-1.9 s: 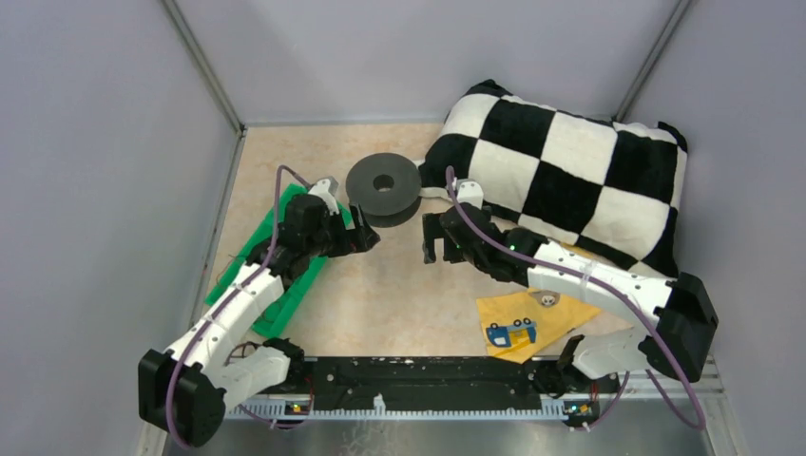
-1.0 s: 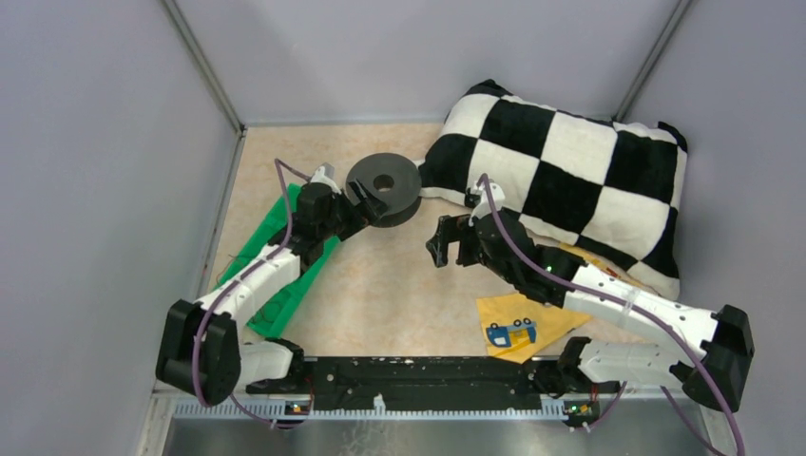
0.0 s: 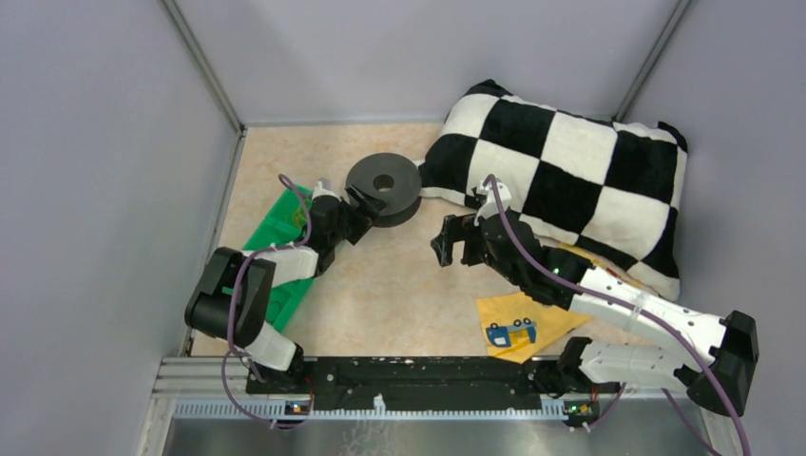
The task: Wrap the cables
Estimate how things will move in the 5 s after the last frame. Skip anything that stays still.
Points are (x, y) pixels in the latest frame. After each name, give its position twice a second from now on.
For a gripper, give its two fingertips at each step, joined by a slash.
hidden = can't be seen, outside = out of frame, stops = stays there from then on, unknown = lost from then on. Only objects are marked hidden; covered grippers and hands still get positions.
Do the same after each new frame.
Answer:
dark grey spool: (384, 189) (384, 188) (384, 177) (374, 185) (413, 215) (450, 237) (464, 246) (471, 252) stops
robot's left gripper: (371, 223)/(387, 203) (378, 214)/(388, 200) (383, 194)/(383, 194) (380, 201)/(380, 201) (403, 233)/(403, 233) (429, 259)/(429, 259) (440, 254)/(441, 254) (419, 221)/(436, 230) (308, 190)/(343, 184) (289, 216)/(311, 206) (298, 217)/(307, 212)
robot's right gripper: (433, 241)/(469, 233) (433, 242)/(469, 233) (433, 241)/(469, 233) (433, 241)/(469, 233) (458, 234)/(495, 234) (491, 232)/(530, 234) (499, 237)/(538, 242) (493, 240)/(529, 245) (482, 238)/(517, 241) stops

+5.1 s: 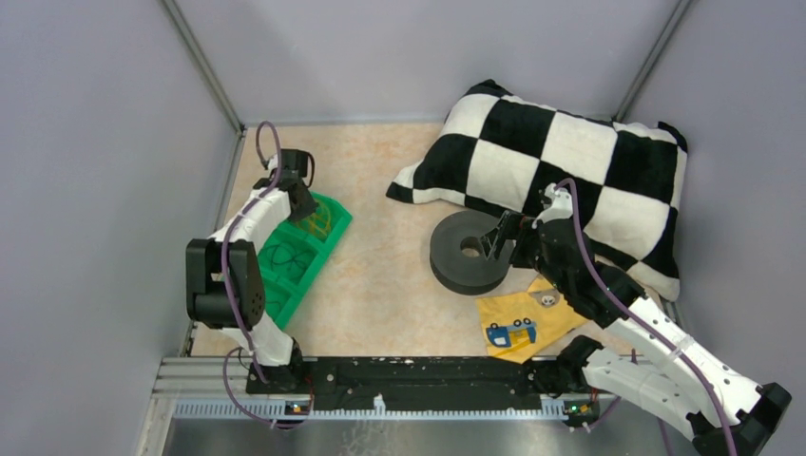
thin yellow cable: (311, 220) (307, 213) (322, 198) (345, 210) (383, 246) (392, 251) (391, 251) (392, 252) (395, 249) (402, 252) (411, 271)
robot's left gripper: (302, 217)/(305, 215) (293, 174)/(293, 174) (295, 134)/(295, 134) (332, 145)/(332, 145) (386, 203)/(386, 203) (395, 193)/(395, 193) (392, 189)/(392, 189) (393, 193)/(393, 193) (392, 193)/(392, 193) (385, 198)/(385, 198) (373, 226)/(395, 220)
robot's right gripper: (482, 236)/(517, 240) (482, 237)/(517, 240) (478, 234)/(511, 236) (457, 229)/(485, 226) (431, 252)/(454, 239) (422, 252)/(444, 240) (404, 220)/(424, 216) (389, 205)/(403, 205) (409, 212)/(409, 212) (456, 235)/(456, 235) (458, 237)/(458, 237)

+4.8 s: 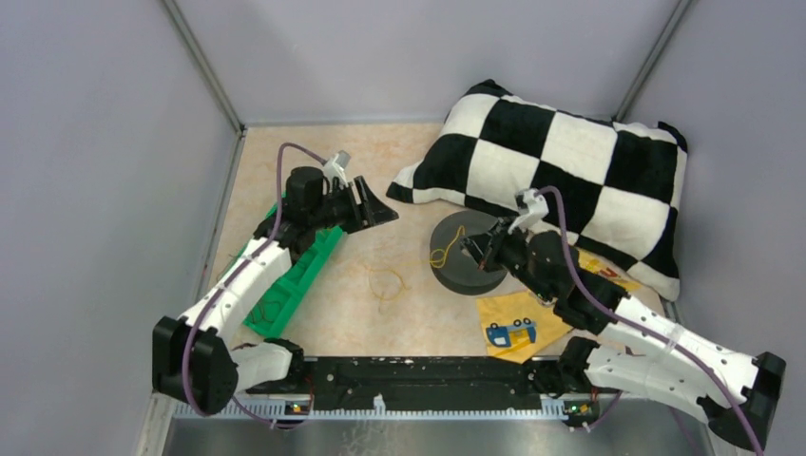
thin yellow cable: (411, 268) (412, 274) (410, 277) (408, 276) (402, 273) (401, 271) (402, 271) (405, 271) (411, 271) (423, 278) (428, 280)
robot's left gripper: (383, 220)/(397, 215) (374, 205)/(394, 210) (443, 243)/(458, 266) (448, 249)/(456, 259) (440, 248)/(440, 248) (424, 239)/(424, 239) (427, 241)/(427, 241) (428, 245)/(428, 245) (421, 241)/(431, 249) (395, 214)/(423, 222) (417, 239)/(439, 238)
robot's right gripper: (462, 237)/(462, 237) (463, 258)/(463, 258) (464, 267)/(465, 267) (462, 266)/(462, 266) (461, 261)/(491, 250) (462, 249)/(478, 257) (442, 247)/(452, 253) (440, 249)/(445, 251) (446, 253)/(447, 253) (489, 265)/(489, 265) (503, 276)/(503, 276)

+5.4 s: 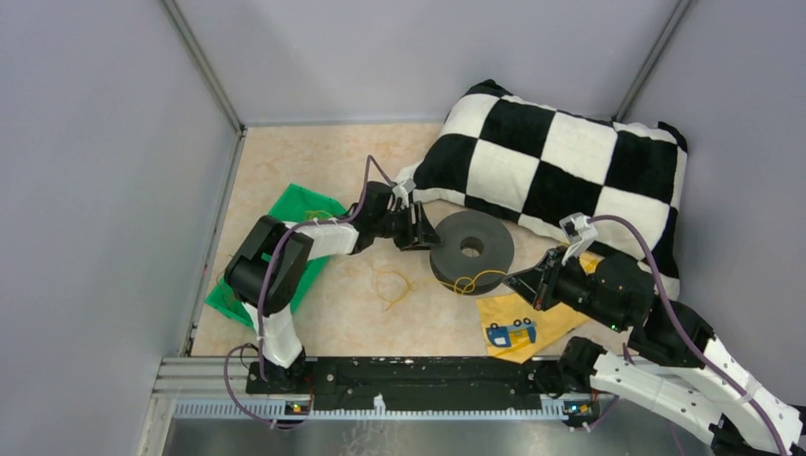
dark grey spool: (471, 252) (464, 227) (460, 233) (453, 245) (445, 247) (447, 234) (462, 236) (469, 243) (479, 241) (487, 239) (491, 238)
robot's left gripper: (433, 247)/(444, 243) (451, 229)/(451, 229) (447, 239)/(447, 239) (434, 256)/(434, 256) (426, 259)/(426, 259) (429, 247)/(429, 247) (448, 240)/(451, 242) (450, 229)/(457, 236) (442, 227)/(460, 251) (466, 235)/(477, 259) (474, 242)/(474, 242)
robot's right gripper: (504, 276)/(504, 276) (501, 276)/(501, 276) (497, 262)/(497, 262) (489, 245)/(489, 245) (481, 238)/(482, 238) (476, 237)/(476, 237) (484, 237)/(484, 237) (486, 245)/(486, 245) (491, 247)/(492, 247) stops

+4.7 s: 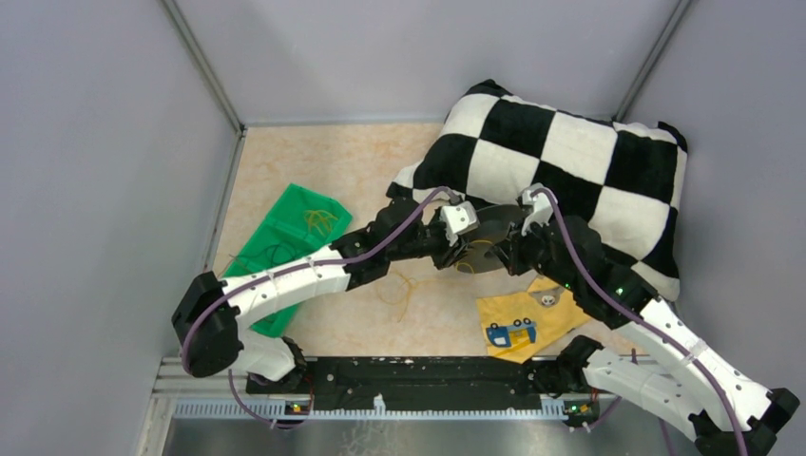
dark grey spool: (489, 238) (492, 237) (497, 237) (497, 237) (487, 236) (470, 238) (470, 238) (474, 240) (457, 237) (456, 236) (457, 243)
thin yellow cable: (436, 271) (435, 269) (427, 267) (429, 268) (429, 269) (444, 266) (461, 260) hidden hidden hidden hidden
robot's left gripper: (472, 239)/(477, 251) (472, 236)/(472, 236) (471, 220)/(471, 220) (471, 211)/(471, 211) (460, 224)/(460, 224) (451, 236)/(451, 236) (464, 249)/(464, 249) (459, 241)/(459, 241) stops
robot's right gripper: (491, 245)/(492, 244) (494, 240)/(510, 236) (507, 219)/(537, 239) (503, 217)/(527, 242) (500, 227)/(513, 239) (493, 236)/(493, 236) (495, 231)/(496, 231) (503, 231)/(504, 232) (493, 215)/(505, 224) (491, 221)/(507, 232) (478, 232)/(489, 241)

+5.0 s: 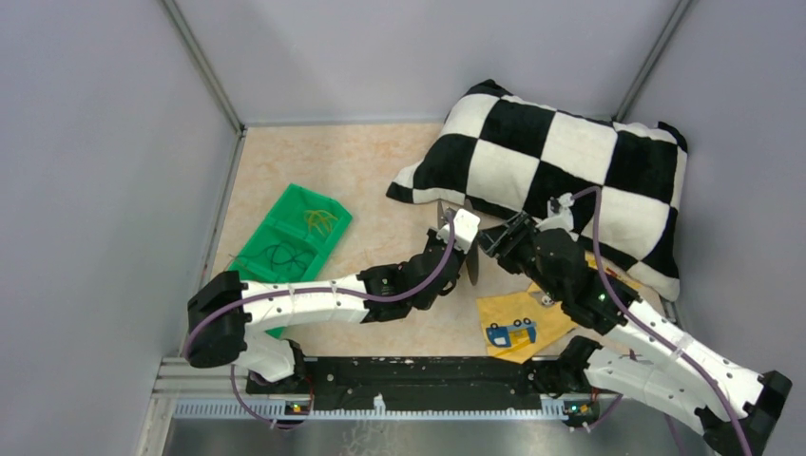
dark grey spool: (457, 243) (461, 252) (462, 261) (461, 263) (460, 263) (460, 263) (458, 264) (456, 266) (446, 255) (436, 255) (431, 194)
robot's left gripper: (458, 237)/(458, 237) (460, 239)/(460, 239) (457, 242)/(463, 245) (428, 246)/(464, 260) (429, 257)/(465, 266) (431, 250)/(457, 253) (435, 247)/(448, 248) (445, 249)/(445, 249) (435, 239)/(435, 239) (424, 241)/(424, 241) (413, 179)/(413, 179)
robot's right gripper: (475, 233)/(486, 241) (462, 233)/(469, 237) (466, 232)/(466, 232) (467, 233)/(467, 233) (466, 228)/(466, 228) (465, 227)/(465, 227) (461, 230)/(461, 230) (471, 203)/(488, 215) (492, 204)/(517, 210) (481, 241)/(506, 246) (489, 246)/(511, 247)

